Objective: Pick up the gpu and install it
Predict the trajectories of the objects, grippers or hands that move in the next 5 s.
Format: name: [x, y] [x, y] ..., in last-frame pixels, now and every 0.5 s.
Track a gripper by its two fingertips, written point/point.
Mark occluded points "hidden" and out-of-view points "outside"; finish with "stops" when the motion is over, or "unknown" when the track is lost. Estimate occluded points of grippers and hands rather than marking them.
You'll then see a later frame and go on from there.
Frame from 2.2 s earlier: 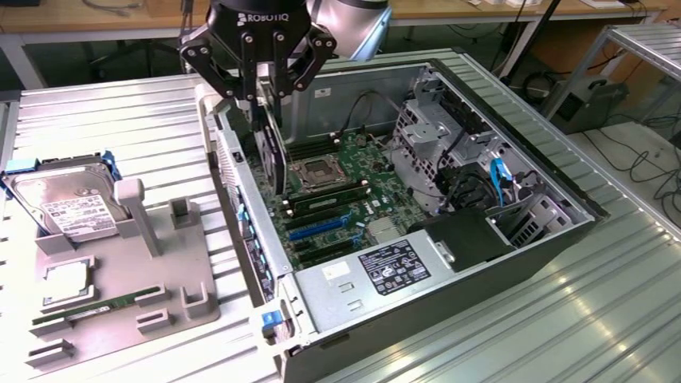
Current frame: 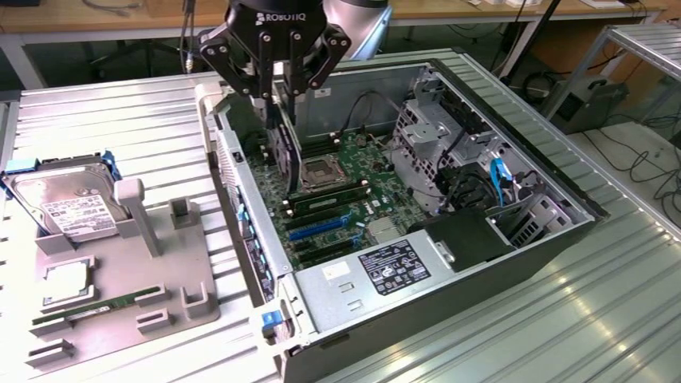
black graphics card: [284, 143] [287, 142] [290, 141] [293, 139] [295, 139] [298, 138] [302, 137] [306, 136] [310, 134] [313, 134] [316, 133]
gripper: [287, 122]/[272, 124] [289, 121]/[275, 123] [292, 121]/[277, 123] [294, 121]/[280, 123] [298, 120]/[284, 122] [300, 119]/[286, 121] [303, 118]/[289, 120] [306, 117]/[292, 118] [310, 115]/[296, 117] [313, 114]/[299, 116] [316, 114]/[302, 116]

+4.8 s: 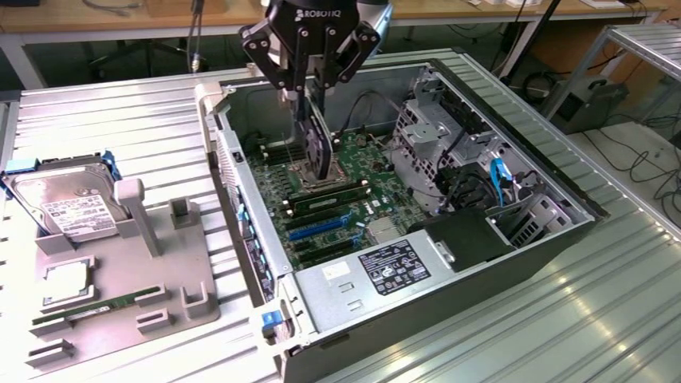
black graphics card: [315, 133] [318, 132] [320, 132] [321, 131] [322, 131] [323, 131] [325, 131] stops
gripper: [315, 114]/[301, 116] [318, 114]/[304, 115] [320, 113]/[307, 115] [321, 113]/[308, 115] [322, 113]/[309, 115] [323, 113]/[310, 115] [324, 113]/[311, 115] stops

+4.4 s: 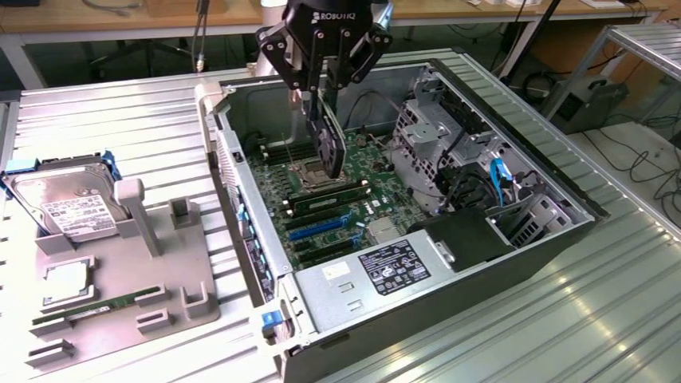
black graphics card: [327, 131] [329, 131] [331, 131] [333, 131] [335, 131] [336, 131] [338, 131] [340, 131] stops
gripper: [327, 114]/[313, 115] [328, 114]/[315, 115] [330, 113]/[317, 115] [333, 113]/[320, 115] [335, 113]/[321, 115] [336, 113]/[323, 115] [338, 113]/[325, 115] [340, 113]/[327, 115] stops

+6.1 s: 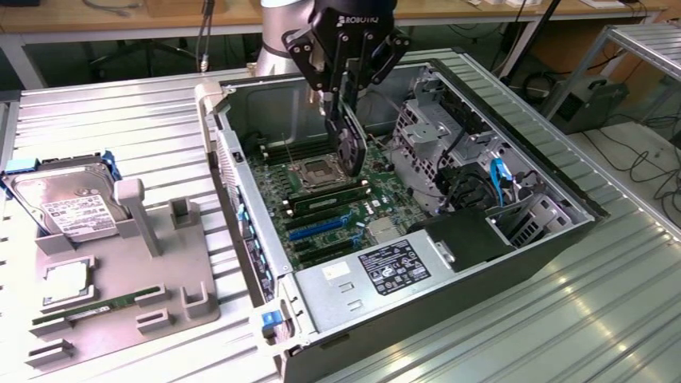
gripper: [346, 114]/[333, 116] [347, 114]/[334, 116] [348, 114]/[335, 116] [350, 114]/[337, 116] [351, 114]/[338, 116] [352, 115]/[340, 116] [354, 115]/[341, 117] [355, 115]/[343, 117] stops

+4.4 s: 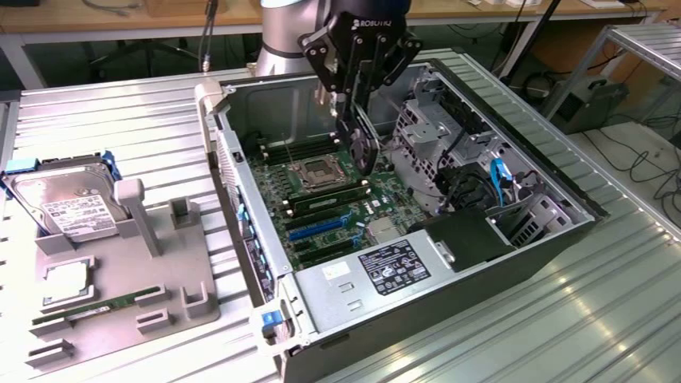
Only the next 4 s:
black graphics card: [359, 132] [360, 133] [362, 135] [364, 136] [365, 138] [367, 140] [369, 142] stops
gripper: [358, 114]/[345, 116] [359, 116]/[347, 117] [361, 118]/[349, 120] [363, 120]/[351, 122] [364, 122]/[353, 124] [366, 124]/[355, 125] [368, 125]/[357, 127] stops

